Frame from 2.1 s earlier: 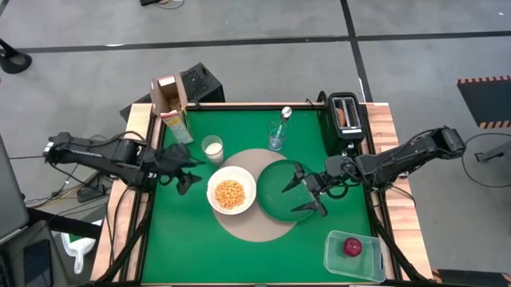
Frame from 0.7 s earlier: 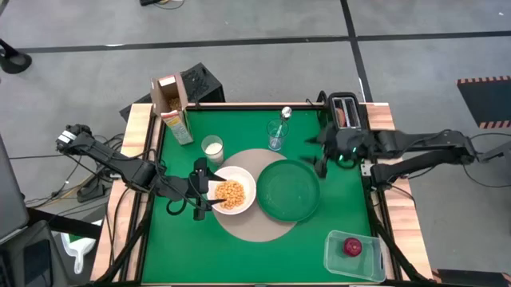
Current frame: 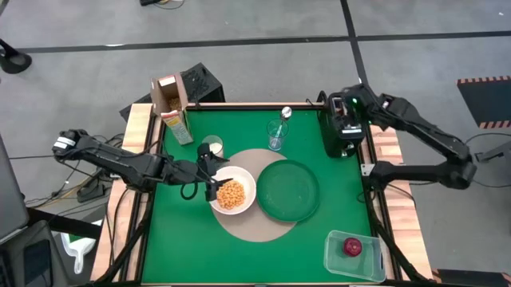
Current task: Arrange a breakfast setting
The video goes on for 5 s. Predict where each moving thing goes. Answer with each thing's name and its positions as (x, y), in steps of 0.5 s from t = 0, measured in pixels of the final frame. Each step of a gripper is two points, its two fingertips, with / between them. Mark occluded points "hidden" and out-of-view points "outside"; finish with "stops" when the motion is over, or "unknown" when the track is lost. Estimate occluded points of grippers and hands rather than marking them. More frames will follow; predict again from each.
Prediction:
bagel half: hidden hidden hidden hidden hidden (340, 112) (341, 108) (323, 122) (302, 150) (291, 170) (286, 185)
robot's right gripper: (336, 115)/(348, 109) (337, 114)/(347, 110) (338, 115)/(344, 112) (338, 116)/(343, 114) (341, 114)/(344, 113) (346, 105)/(349, 103) (346, 105)/(349, 103) (329, 117)/(331, 115) (302, 145)/(303, 143) (292, 169)/(293, 167) (285, 180)/(285, 178)

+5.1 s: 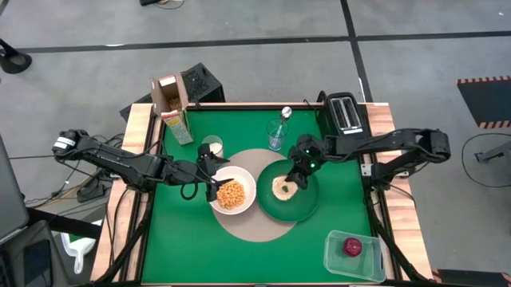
robot's left gripper: (230, 162)/(233, 178) (230, 162)/(233, 178) (230, 162)/(234, 178) (230, 162)/(234, 178) (232, 168)/(234, 185) (233, 179)/(233, 195) (232, 191)/(231, 208) (238, 204)/(239, 221) (251, 221)/(250, 238) (249, 226)/(247, 244) (248, 226)/(247, 244)
robot's right gripper: (284, 181)/(285, 179) (287, 184)/(288, 182) (287, 184)/(288, 182) (287, 183)/(288, 180) (288, 183)/(289, 177) (287, 191)/(287, 185) (282, 207)/(281, 200) (285, 219)/(281, 205) (299, 238)/(294, 223) (322, 256)/(323, 242) (356, 244)/(366, 234)

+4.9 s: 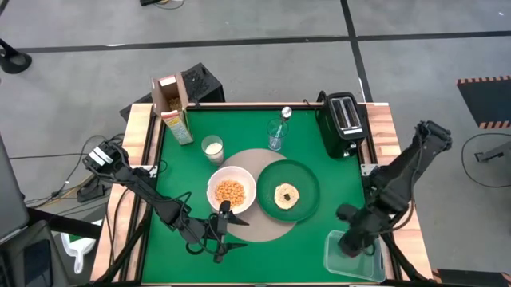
robot's left gripper: (248, 226)/(247, 244) (248, 226)/(247, 244) (248, 226)/(247, 244) (248, 226)/(247, 244) (248, 225)/(247, 243) (248, 225)/(247, 243) (248, 225)/(247, 243) (248, 225)/(247, 243) (248, 225)/(247, 243) (241, 226)/(238, 244) (225, 220)/(224, 238)
robot's right gripper: (348, 250)/(357, 239) (360, 247)/(369, 236) (355, 254)/(367, 237) (351, 258)/(365, 244) (350, 256)/(364, 241) (350, 257)/(362, 241) (347, 254)/(358, 239) (347, 255)/(356, 240) (346, 248)/(354, 231) (312, 214)/(317, 196) (283, 180)/(286, 163)

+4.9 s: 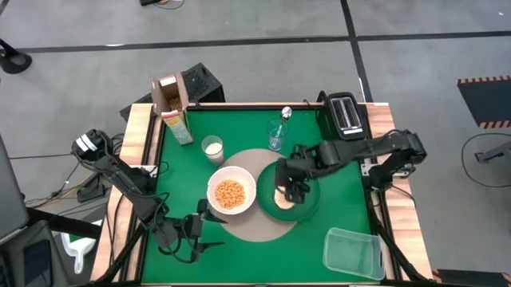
robot's left gripper: (227, 223)/(225, 242) (222, 213)/(221, 231) (216, 213)/(215, 230) stops
robot's right gripper: (286, 187)/(289, 170) (266, 159)/(269, 143) (260, 158)/(263, 143) (262, 165)/(263, 151) (259, 163)/(261, 149) (257, 166)/(259, 151) (259, 167)/(260, 153) (259, 168)/(260, 152) (260, 168)/(262, 151) (260, 161)/(263, 142) (267, 149)/(270, 130)

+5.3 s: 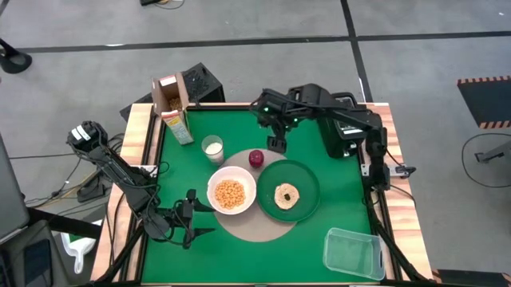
robot's left gripper: (216, 212)/(215, 229) (216, 210)/(216, 227) (217, 202)/(219, 217) (221, 190)/(225, 204) (222, 186)/(227, 199) (222, 186)/(227, 199) (222, 186)/(227, 199) (222, 186)/(227, 199) (222, 185)/(228, 198) (223, 177)/(230, 191) (226, 168)/(234, 183)
robot's right gripper: (270, 142)/(274, 123) (282, 141)/(289, 123) (293, 137)/(302, 123) (284, 129)/(292, 117) (279, 124)/(287, 112) (279, 122)/(283, 115) (280, 118)/(280, 117) (278, 120)/(278, 119) (279, 116)/(279, 115) (284, 120)/(285, 119) (286, 129)/(286, 128)

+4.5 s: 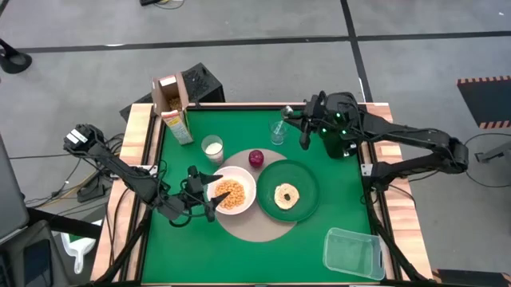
metal spoon: (282, 120) (281, 128) (265, 149) (257, 161) (255, 166) (253, 171) (246, 175) (242, 192) (244, 201) stops
robot's left gripper: (223, 177)/(230, 191) (226, 168)/(234, 183) (229, 163)/(238, 178) (245, 164)/(256, 176) (252, 167)/(258, 174) (254, 170)/(255, 171) (244, 175)/(245, 177) (243, 206)/(243, 208) (249, 210)/(249, 212) stops
robot's right gripper: (284, 120)/(285, 119) (286, 129)/(286, 128) (269, 154)/(269, 153) (262, 166)/(262, 164) (262, 169)/(262, 168) (262, 169)/(262, 168) (275, 173)/(275, 163) (269, 184)/(266, 174) (254, 203)/(248, 194) (245, 211)/(238, 204) (242, 208)/(241, 206)

